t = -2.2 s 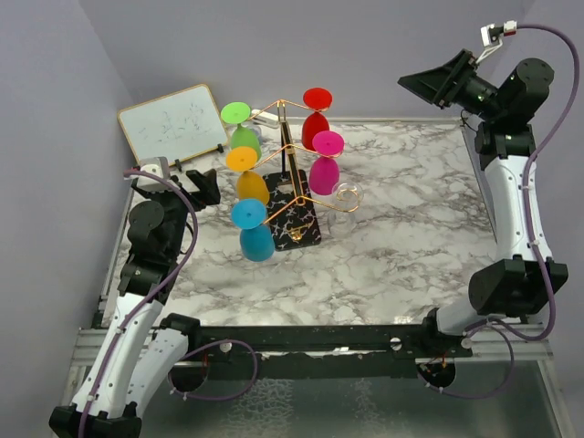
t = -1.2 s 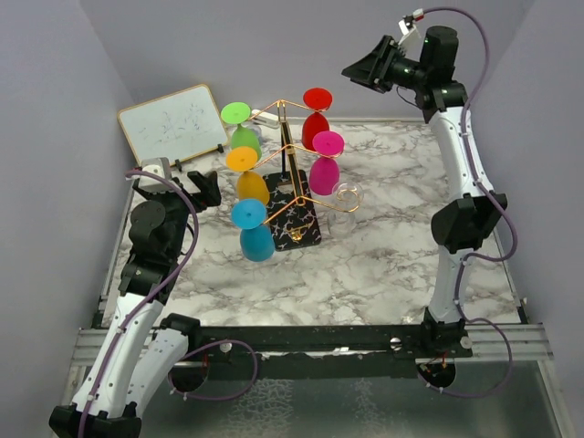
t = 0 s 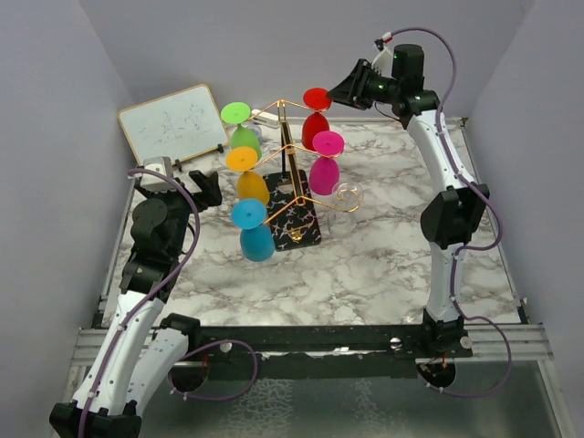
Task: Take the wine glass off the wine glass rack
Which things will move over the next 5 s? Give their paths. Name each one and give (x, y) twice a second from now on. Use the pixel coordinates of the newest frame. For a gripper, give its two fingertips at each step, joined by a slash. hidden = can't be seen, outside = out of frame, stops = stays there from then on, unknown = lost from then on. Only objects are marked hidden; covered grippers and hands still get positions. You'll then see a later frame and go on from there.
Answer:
red wine glass: (316, 124) (316, 124) (317, 123) (321, 121) (322, 117) (323, 113) (330, 113) (326, 114) (318, 114) (313, 109) (323, 92)
robot's right gripper: (326, 96)/(332, 100) (322, 96)/(328, 100) (323, 96)/(328, 99) (319, 92)/(324, 95) (315, 93)/(319, 95) (317, 96)/(318, 97) (328, 97)/(329, 98) (326, 98)/(326, 99) (321, 97)/(321, 97) (311, 92)/(312, 93) (316, 73)/(317, 74)

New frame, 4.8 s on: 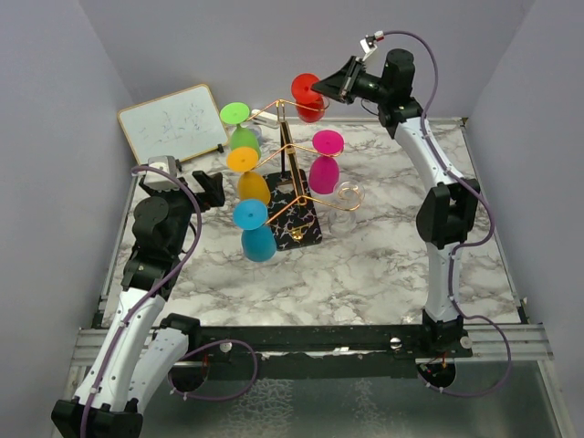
red wine glass: (309, 103) (345, 74) (361, 90) (341, 105) (320, 111) (300, 119) (296, 129) (293, 140) (286, 137) (282, 143) (281, 149)
robot's left gripper: (186, 177)/(220, 173) (200, 170)/(222, 168) (240, 120)/(259, 120) (265, 149)/(271, 141) (273, 168)/(273, 152) (273, 167)/(272, 151) (273, 163)/(273, 163) (271, 161)/(271, 161) (249, 144)/(249, 144) (237, 149)/(237, 149) (235, 151)/(235, 151)
robot's right gripper: (312, 88)/(312, 88) (332, 75)/(333, 74) (358, 125)/(360, 123) (324, 157)/(326, 155) (303, 160)/(305, 158) (282, 172)/(284, 170) (279, 177)/(281, 174) (306, 181)/(318, 166) (345, 122)/(348, 121) (334, 88)/(340, 85) (331, 131)/(344, 119)

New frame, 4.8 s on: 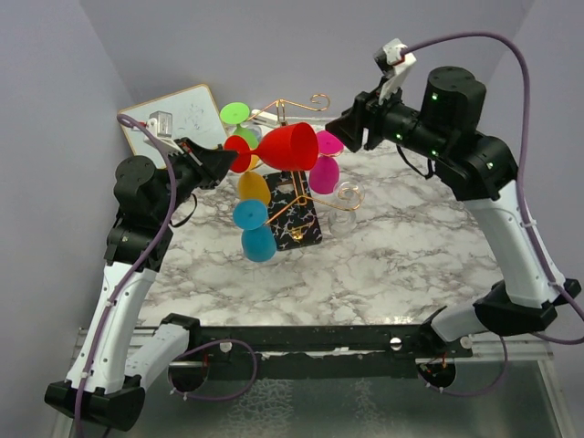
red wine glass: (279, 149) (283, 151) (284, 151) (290, 113) (380, 103) (413, 125) (410, 147) (411, 152) stops
robot's left gripper: (235, 151)/(235, 151) (238, 149)/(238, 149) (240, 148)/(240, 148) (218, 145)/(237, 143) (200, 148)/(223, 143) (201, 153)/(223, 147) (198, 155)/(220, 149) (197, 156)/(221, 150) (198, 157)/(222, 151) (191, 143)/(218, 133) (190, 143)/(199, 127)
robot's right gripper: (327, 124)/(342, 113) (317, 142)/(326, 132) (307, 141)/(311, 137) (320, 101)/(321, 100) (410, 56)/(412, 57) (427, 128)/(429, 128) (429, 150)/(430, 150) (425, 155)/(428, 156) (418, 152)/(430, 155) (422, 124)/(435, 127) (399, 127)/(407, 127)

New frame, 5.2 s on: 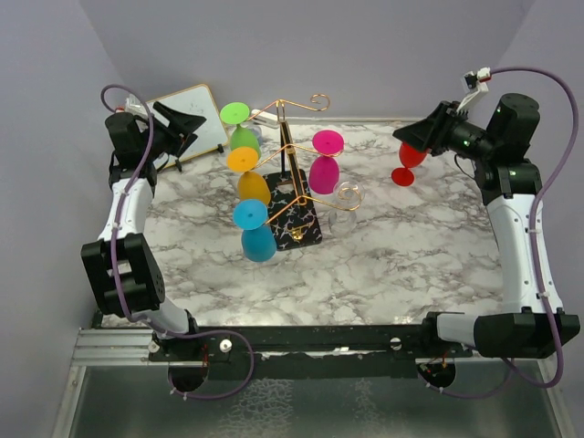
green wine glass: (243, 137) (243, 137) (243, 137) (243, 137) (243, 134) (244, 131) (251, 124) (252, 100) (260, 88) (274, 109) (287, 131)
robot's left gripper: (197, 133)/(204, 118) (213, 113)/(219, 101) (222, 117)/(227, 107) (227, 114)/(228, 111) (228, 107)/(228, 107) (228, 104)/(228, 104) (242, 100)/(242, 100) (244, 75)/(244, 75) (242, 58)/(242, 58) (242, 91)/(242, 91) (238, 146)/(238, 146)
robot's right gripper: (396, 131)/(402, 131) (395, 131)/(401, 130) (395, 131)/(401, 130) (395, 131)/(401, 130) (395, 131)/(401, 130) (395, 131)/(400, 130) (395, 130)/(400, 130) (394, 130)/(399, 130) (391, 126)/(395, 124) (385, 136)/(384, 127) (359, 138)/(349, 119)

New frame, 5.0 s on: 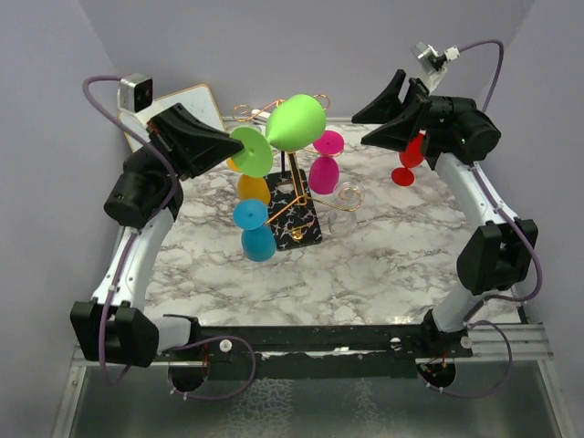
green wine glass: (287, 130) (285, 147) (285, 155) (286, 158) (290, 159) (309, 134) (361, 49) hidden (466, 150) (462, 155) (451, 160)
robot's left gripper: (240, 140)/(240, 140) (239, 162)/(239, 162) (239, 169)/(239, 169) (240, 172)/(240, 172) (243, 166)/(235, 175) (252, 164)/(234, 188) (244, 148)/(246, 157) (193, 150)/(201, 148) (196, 169)/(205, 167) (199, 177)/(208, 176) (202, 179)/(211, 177)
robot's right gripper: (361, 139)/(351, 120) (335, 139)/(320, 127) (332, 153)/(314, 138) (322, 162)/(310, 153) (318, 162)/(316, 160) (334, 171)/(332, 168) (362, 36)/(364, 33) (426, 71)/(429, 71) (466, 136)/(468, 137) (450, 152)/(452, 153) (440, 156)/(442, 156)

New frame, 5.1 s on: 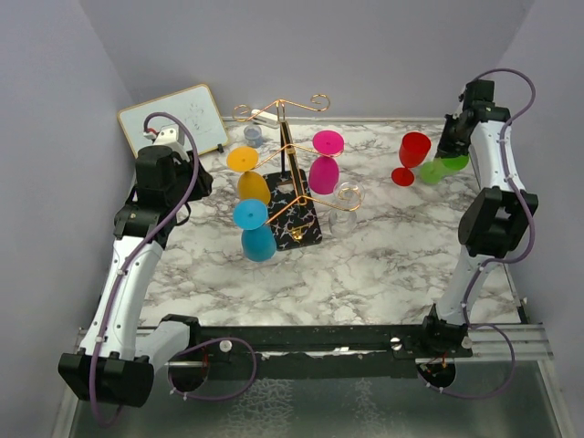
green wine glass: (448, 162) (441, 160) (436, 158) stops
robot's left gripper: (202, 179)/(212, 177) (201, 179)/(215, 177) (200, 178)/(215, 175) (193, 168)/(214, 163) (211, 162)/(229, 155) (218, 168)/(225, 158) (224, 158)/(228, 151) (228, 159)/(231, 153) (234, 156)/(235, 152) (235, 152)/(235, 152) (236, 152)/(236, 152)
robot's right gripper: (437, 156)/(439, 157) (438, 147)/(443, 148) (435, 121)/(439, 123) (368, 162)/(381, 139) (365, 140)/(367, 136) (365, 145)/(367, 141) stops

